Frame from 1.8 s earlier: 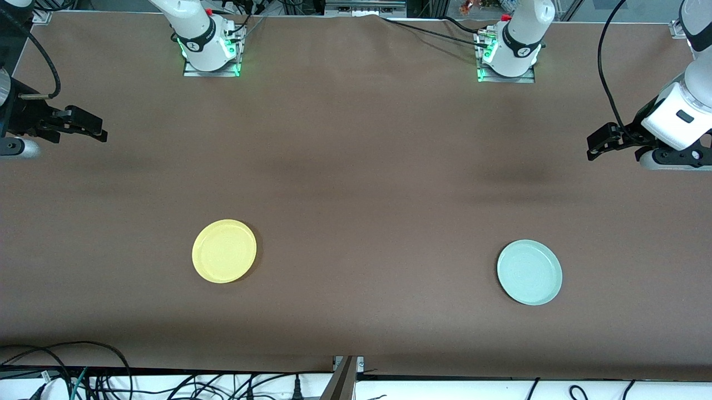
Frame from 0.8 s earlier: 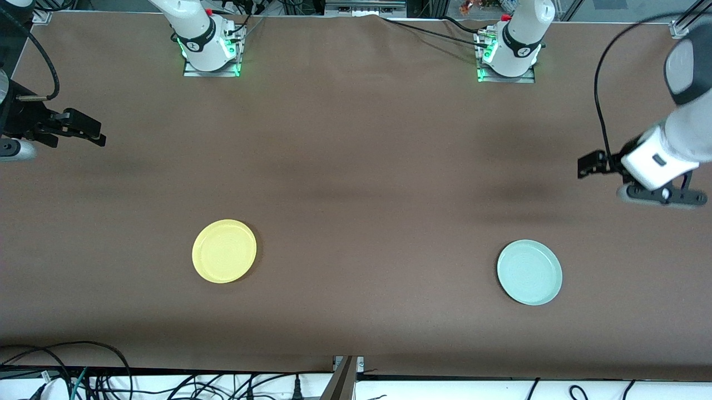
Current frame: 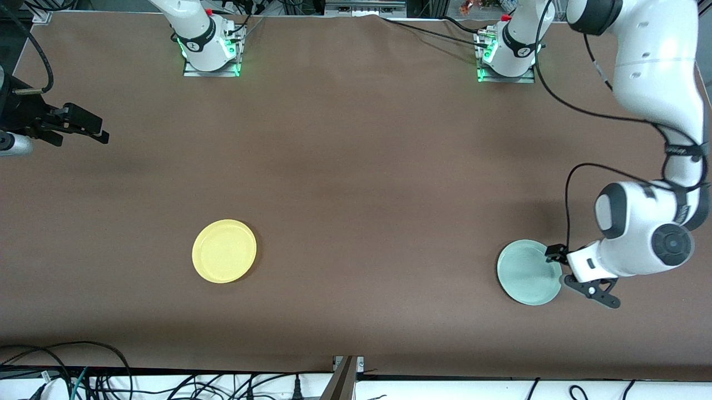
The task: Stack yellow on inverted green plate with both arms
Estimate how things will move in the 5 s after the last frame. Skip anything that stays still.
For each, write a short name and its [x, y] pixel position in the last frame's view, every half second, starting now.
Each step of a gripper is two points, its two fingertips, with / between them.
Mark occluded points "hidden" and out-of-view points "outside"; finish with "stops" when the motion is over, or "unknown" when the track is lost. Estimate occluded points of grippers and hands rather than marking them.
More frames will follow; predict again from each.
pale green plate: [530, 272] [530, 272] [526, 270] [519, 264] [484, 239] [447, 213] [419, 195] [401, 188] [382, 184] stops
robot's left gripper: [550, 258]/[582, 274] [538, 278]/[567, 295] [550, 283]/[561, 289] [549, 282]/[550, 282] [508, 259]/[509, 259] [462, 221]/[463, 222] [424, 194]/[424, 194] [411, 183]/[411, 183] [347, 171]/[365, 175] [336, 188]/[366, 192] [428, 216]/[468, 217]
robot's right gripper: [62, 142]/[104, 140] [71, 147]/[112, 145] [82, 147]/[123, 144] [76, 147]/[118, 144] [89, 150]/[128, 150] [133, 208]/[167, 209] [166, 242]/[196, 241] [175, 247]/[203, 247] [181, 259]/[205, 260] [185, 257]/[210, 260] [187, 253]/[212, 257]

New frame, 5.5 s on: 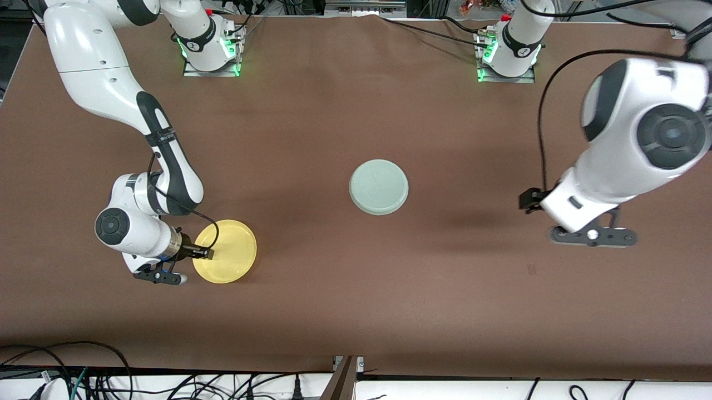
yellow plate: [225, 251] [232, 251] [250, 252] [269, 253] [287, 253] [349, 222] [379, 197] [383, 185] stops
robot's left gripper: [526, 209]/[571, 211] [597, 179]/[646, 180] [596, 150]/[644, 151] [591, 150]/[639, 151] [585, 149]/[633, 151] [584, 149]/[632, 150] [580, 148]/[628, 150] stops
robot's right gripper: [191, 253]/[209, 256] [197, 254]/[205, 255] [200, 254]/[201, 254] [205, 256]/[206, 256] [256, 240]/[257, 241] [325, 212]/[325, 213] [351, 183]/[352, 184] [356, 172]/[357, 173] stops

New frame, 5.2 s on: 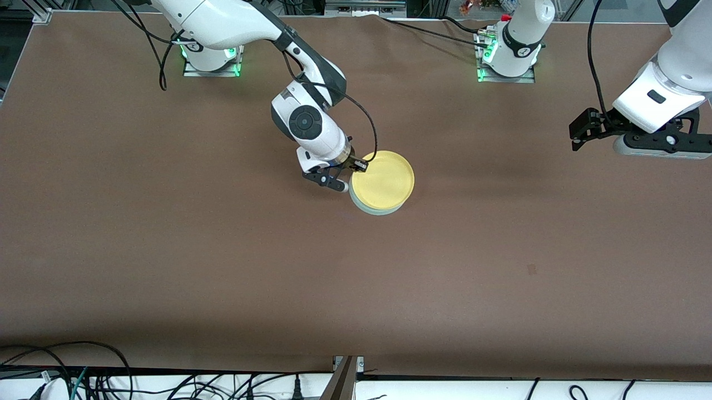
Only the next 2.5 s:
robot's left gripper: [575, 146]/[623, 150] [575, 146]/[623, 149] [561, 146]/[608, 150] [556, 150]/[603, 155] stops
robot's right gripper: [353, 168]/[355, 169] [340, 166]/[358, 173] [301, 180]/[328, 196] [223, 209]/[248, 231] [158, 199]/[187, 219] [100, 151]/[137, 160]

